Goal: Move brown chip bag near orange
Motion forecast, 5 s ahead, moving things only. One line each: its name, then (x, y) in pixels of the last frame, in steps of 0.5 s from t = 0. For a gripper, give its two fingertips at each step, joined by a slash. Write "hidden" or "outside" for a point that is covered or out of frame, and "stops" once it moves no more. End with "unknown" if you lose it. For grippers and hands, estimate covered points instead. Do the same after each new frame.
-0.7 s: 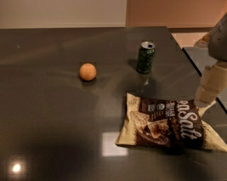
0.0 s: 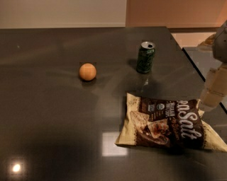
brown chip bag: (168, 124) (168, 124) (168, 124) (168, 124) (168, 124) (168, 125) (166, 121) (158, 113) (141, 102) (125, 92) (120, 89)
robot gripper: (203, 109)/(198, 48) (202, 125)/(193, 61) (201, 140)/(188, 75) (196, 147)/(182, 85) (188, 145)/(178, 94) (184, 132)/(179, 102) (179, 119)/(177, 101) (169, 106)/(169, 94) (152, 93)/(152, 81) (136, 83)/(136, 71) (131, 80)/(130, 68)

